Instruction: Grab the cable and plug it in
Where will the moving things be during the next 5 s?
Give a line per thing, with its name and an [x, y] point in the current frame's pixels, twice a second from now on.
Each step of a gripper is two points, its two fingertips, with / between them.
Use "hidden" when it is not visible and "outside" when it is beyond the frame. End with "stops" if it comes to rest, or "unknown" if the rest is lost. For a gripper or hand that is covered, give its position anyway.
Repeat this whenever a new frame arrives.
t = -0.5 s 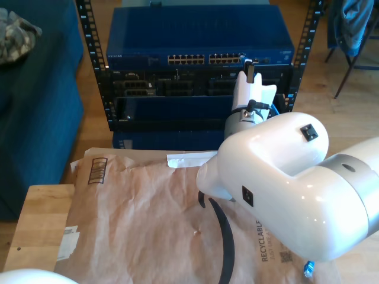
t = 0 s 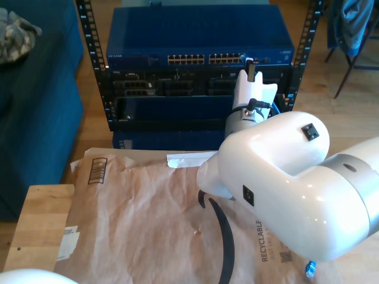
robot's right gripper: [249, 65]/[248, 68] [248, 64]/[248, 67] [246, 63]/[246, 66] [244, 65]/[244, 68] [244, 63]/[243, 66] [240, 62]/[238, 72] [252, 66]/[249, 87] [352, 66]/[349, 101] outside outside outside

